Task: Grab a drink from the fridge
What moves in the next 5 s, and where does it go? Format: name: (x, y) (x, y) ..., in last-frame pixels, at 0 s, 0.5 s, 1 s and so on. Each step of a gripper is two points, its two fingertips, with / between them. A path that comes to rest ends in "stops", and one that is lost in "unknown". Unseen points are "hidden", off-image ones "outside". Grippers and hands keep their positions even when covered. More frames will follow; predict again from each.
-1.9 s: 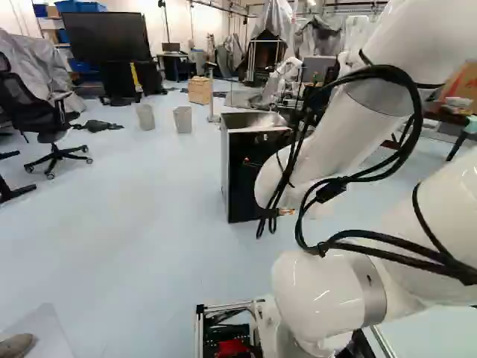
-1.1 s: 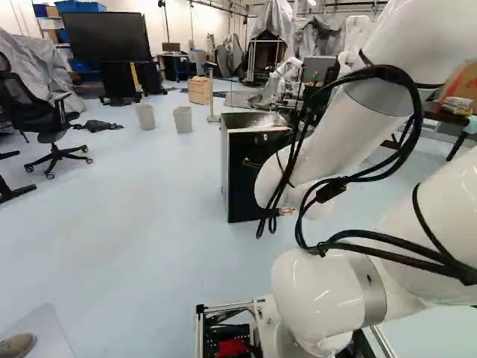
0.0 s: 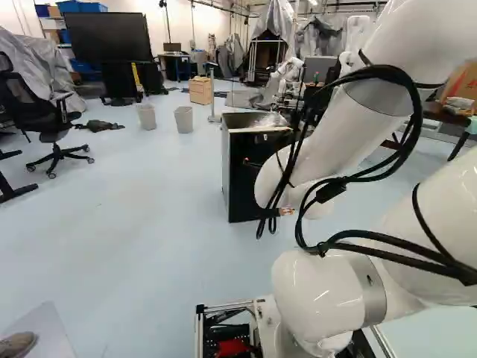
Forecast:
black mini fridge door: (258, 176) (258, 177) (259, 178) (260, 180) (262, 184) (267, 188) (269, 189) (271, 191) stops
robot's right gripper: (247, 161)/(279, 159) (247, 161)/(279, 159) (247, 161)/(279, 159) (247, 161)/(279, 159) (247, 161)/(279, 159) (247, 161)/(279, 159) (247, 161)/(279, 159) (246, 161)/(279, 159) (242, 160)/(274, 159) (237, 155)/(269, 156) (233, 150)/(265, 153)

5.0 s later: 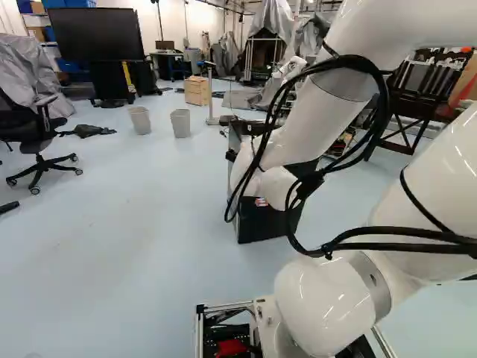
robot's right gripper: (233, 150)/(265, 153) (229, 147)/(261, 152) (225, 151)/(256, 157) (223, 156)/(252, 162) (222, 160)/(251, 167) (226, 163)/(253, 172) (232, 165)/(257, 176) (233, 162)/(256, 174) (234, 162)/(257, 174) (237, 161)/(260, 173) (240, 159)/(262, 172)

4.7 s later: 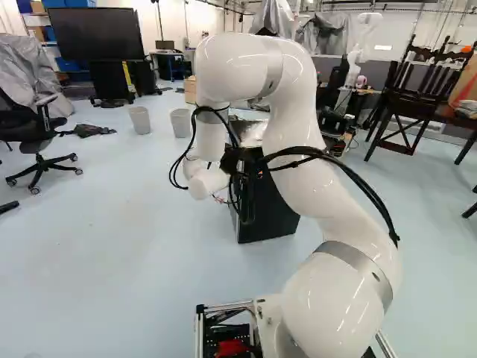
black mini fridge door: (273, 192) (273, 192) (273, 192) (273, 192) (273, 192) (275, 197) (278, 201) (280, 204) (283, 206) (285, 208) (289, 211)
robot's right gripper: (239, 161)/(261, 173) (240, 158)/(262, 171) (240, 156)/(263, 168) (242, 154)/(264, 166) (244, 152)/(266, 165) (246, 153)/(269, 166) (251, 155)/(274, 168) (260, 159)/(283, 173) (268, 164)/(292, 178) (276, 169)/(302, 183) (286, 175)/(314, 190)

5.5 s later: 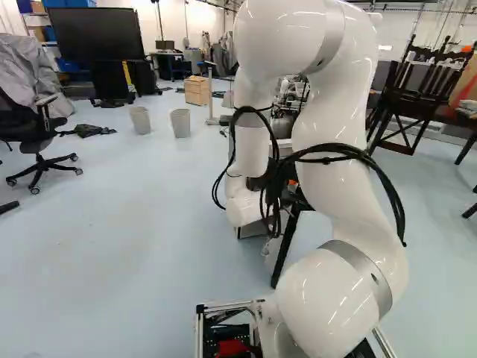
black mini fridge door: (294, 215) (303, 218) (313, 219) (321, 218) (330, 217) (337, 215) (341, 213) stops
robot's right gripper: (299, 181)/(330, 197) (317, 185)/(349, 204) (332, 186)/(362, 208) (346, 185)/(373, 210) (361, 185)/(383, 211) (376, 185)/(394, 212) (390, 185)/(405, 213) (389, 186)/(406, 215) (369, 180)/(396, 205) (343, 176)/(376, 195) (322, 169)/(354, 183)

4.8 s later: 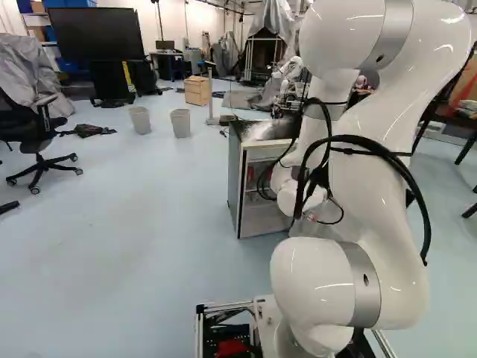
robot's right gripper: (329, 172)/(363, 187) (310, 165)/(342, 177) (291, 167)/(321, 174) (273, 171)/(302, 175) (265, 175)/(292, 177) (263, 178)/(289, 180) (262, 177)/(285, 179) (260, 175)/(283, 177) (259, 179)/(281, 181) stops

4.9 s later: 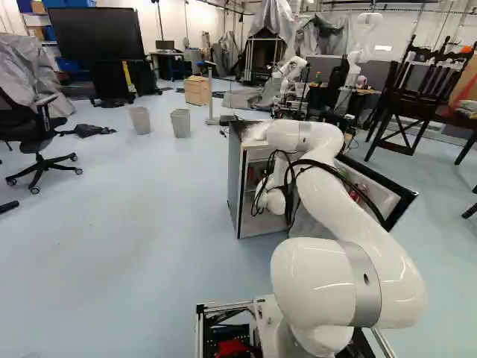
robot's right gripper: (259, 179)/(279, 181) (259, 177)/(279, 179) (258, 176)/(278, 178) (258, 175)/(278, 176) (260, 173)/(280, 175) (260, 171)/(279, 173) (260, 170)/(279, 172) (264, 169)/(276, 170) stops

